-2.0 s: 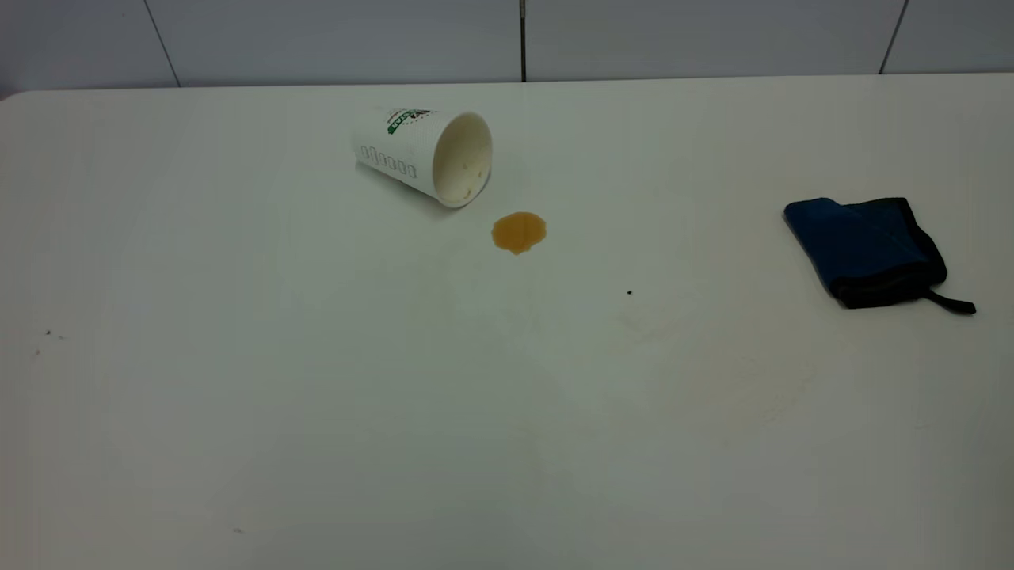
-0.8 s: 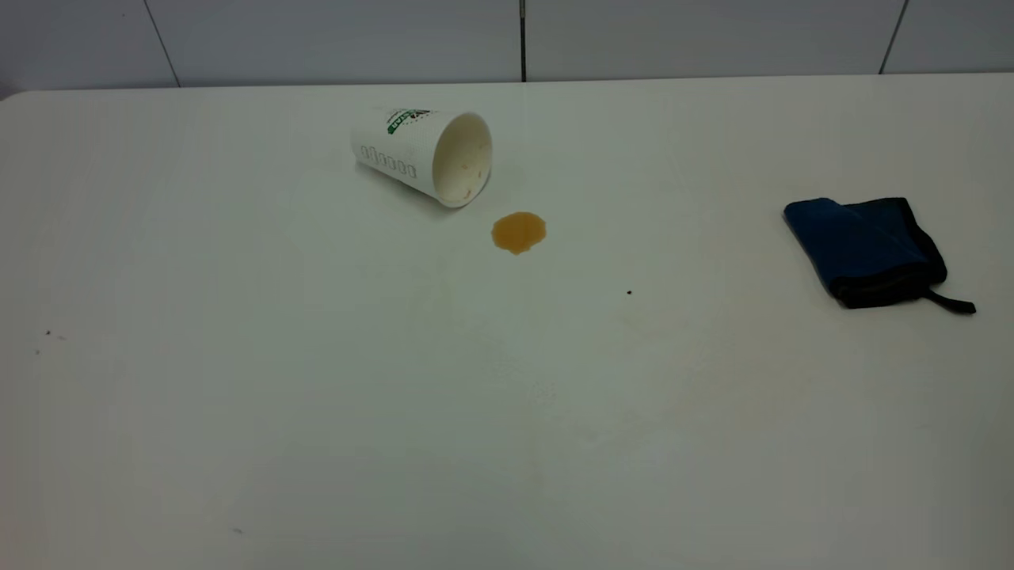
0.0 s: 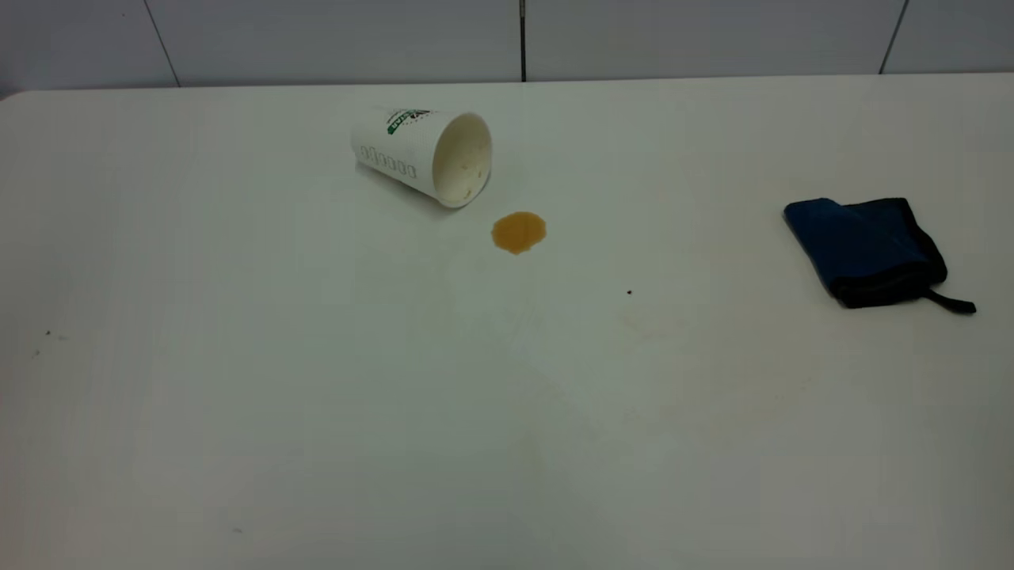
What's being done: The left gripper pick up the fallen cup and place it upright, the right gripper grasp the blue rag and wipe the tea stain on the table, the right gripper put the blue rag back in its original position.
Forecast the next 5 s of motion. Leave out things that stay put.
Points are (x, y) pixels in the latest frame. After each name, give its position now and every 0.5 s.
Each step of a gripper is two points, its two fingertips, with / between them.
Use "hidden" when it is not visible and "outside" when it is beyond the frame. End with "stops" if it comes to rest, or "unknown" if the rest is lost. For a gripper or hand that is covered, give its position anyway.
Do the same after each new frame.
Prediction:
white paper cup: (425, 157) (425, 157) (425, 157) (425, 157) (425, 157) (424, 156) (423, 152) (415, 156) (399, 167) (382, 178) (374, 183)
robot's left gripper: outside (72, 11)/(147, 36) (384, 77)/(439, 110) (414, 95)/(463, 127) (421, 101)/(468, 133) (410, 116)/(455, 150) (402, 123)/(428, 142) (376, 69)/(377, 69) (337, 102)/(337, 102) (332, 156)/(332, 157) (333, 170)/(347, 171)

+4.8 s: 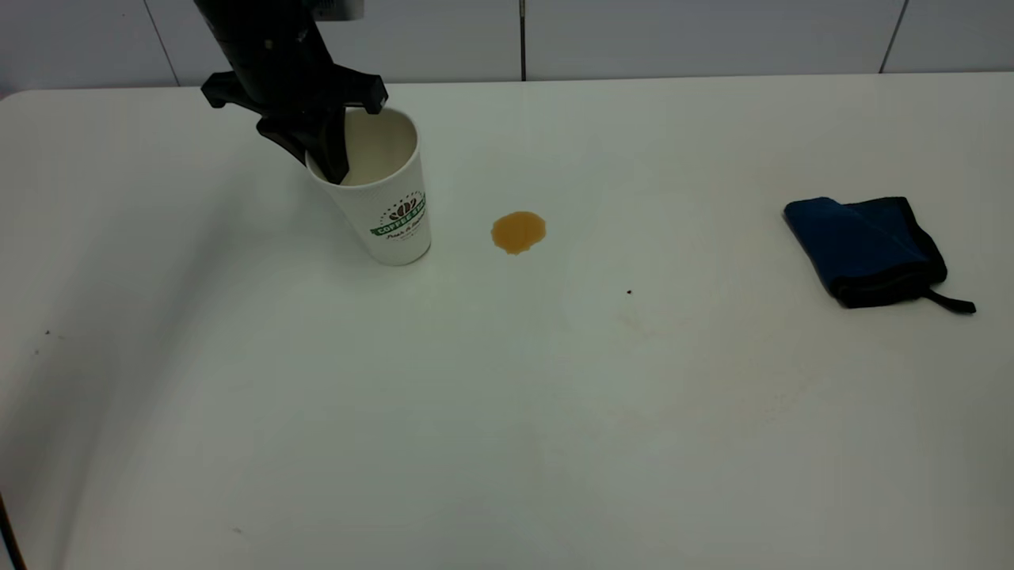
robot's left gripper: (335, 176)/(337, 176) (323, 143)/(360, 144) outside outside outside outside outside outside stops

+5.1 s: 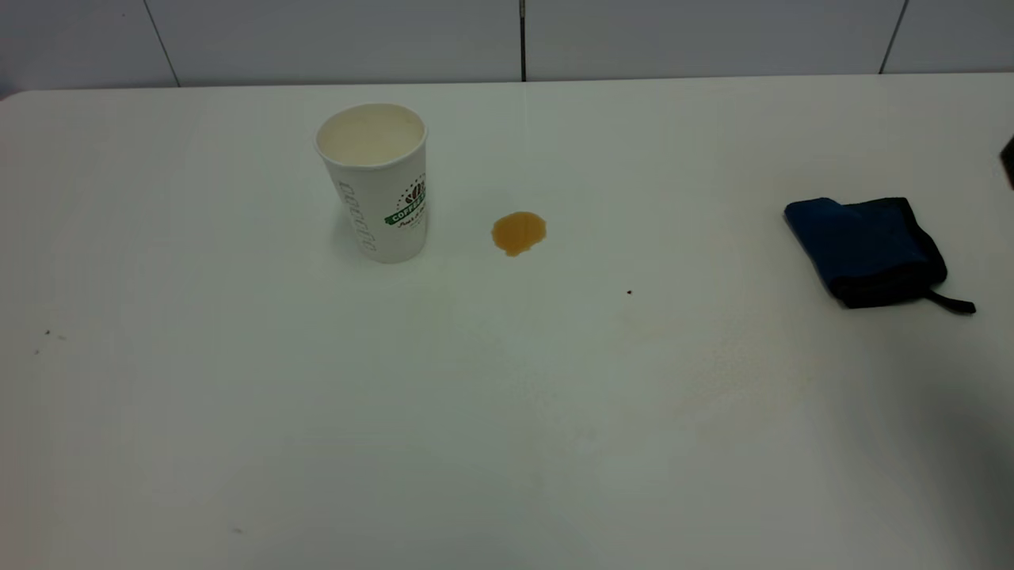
blue rag with black trim: (868, 252) (868, 252) (868, 252) (820, 246) (710, 233) (599, 220) (547, 255) (530, 274) (529, 292) (518, 295) (659, 223)
robot's right gripper: outside (908, 191)/(977, 186) (854, 204)/(913, 202) (842, 243)/(889, 240) (758, 229)/(765, 228) (596, 210)/(602, 207) (496, 246)/(502, 242) (545, 264)/(551, 260) (513, 275)/(519, 271) (486, 314)/(491, 309) (646, 210)/(652, 207)

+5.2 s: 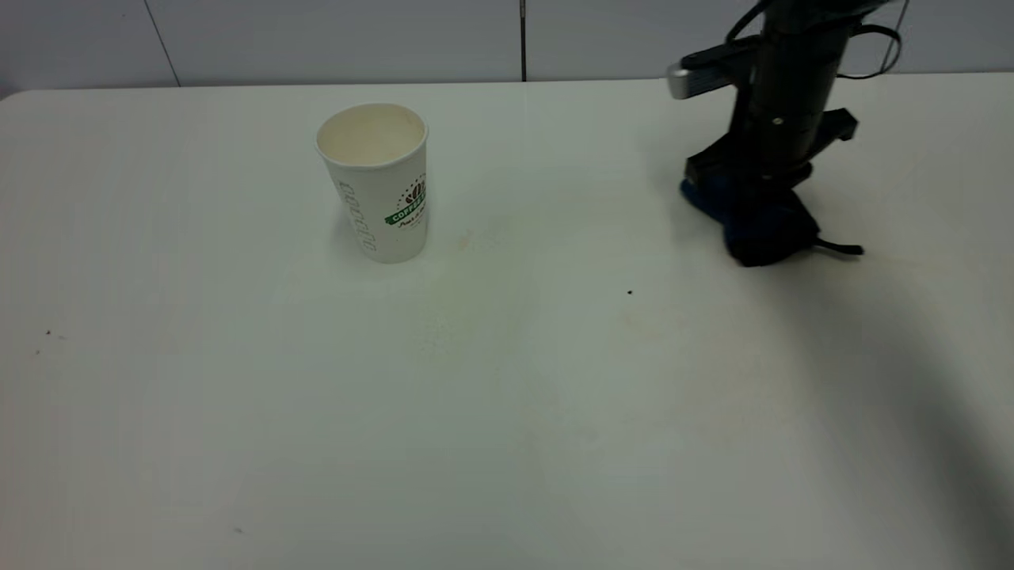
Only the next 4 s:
blue rag with black trim: (754, 215) (783, 236) (791, 242) stops
robot's right gripper: (756, 215)/(762, 213) (774, 238)/(807, 232) (842, 9)/outside outside outside outside outside outside unknown

